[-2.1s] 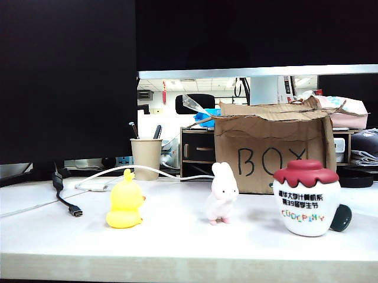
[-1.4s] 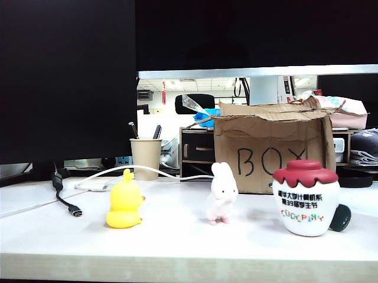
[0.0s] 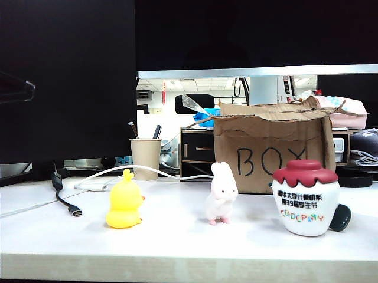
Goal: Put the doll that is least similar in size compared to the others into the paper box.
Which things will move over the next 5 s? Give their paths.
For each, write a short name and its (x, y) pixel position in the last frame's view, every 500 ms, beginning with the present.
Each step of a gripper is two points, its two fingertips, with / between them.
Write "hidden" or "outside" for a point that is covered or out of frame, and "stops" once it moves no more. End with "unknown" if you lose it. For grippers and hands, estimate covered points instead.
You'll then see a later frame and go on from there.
white jar doll with red lid: (308, 198) (308, 198) (308, 198) (308, 198) (308, 198) (307, 197) (292, 169) (280, 122) (272, 75) (271, 37) (275, 62)
robot's left gripper: (33, 92)/(33, 92) (34, 91)/(34, 91) (34, 91)/(34, 91) (34, 91)/(34, 91) (34, 91)/(34, 91) (34, 91)/(34, 91) (34, 91)/(34, 91) (28, 82)/(28, 82) (13, 31)/(13, 31) outside outside
robot's right gripper: outside outside (332, 185)/(365, 172) (281, 178)/(320, 165) (279, 198)/(318, 182) (279, 198)/(317, 182) (281, 191)/(309, 180) (258, 116)/(289, 113) (250, 66)/(281, 64) (249, 27)/(281, 24) (254, 55)/(285, 51)

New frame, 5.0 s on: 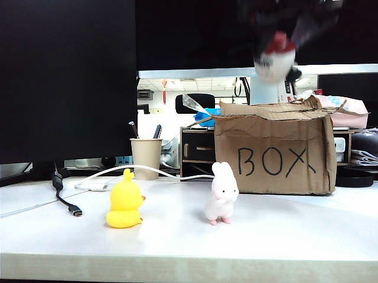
white jar doll with red lid: (276, 58) (272, 94) hidden hidden hidden hidden hidden hidden hidden hidden hidden
robot's right gripper: (254, 50)/(285, 46) (251, 89)/(280, 83) (248, 86)/(282, 78) (302, 20)/(302, 20) outside outside outside outside outside outside outside

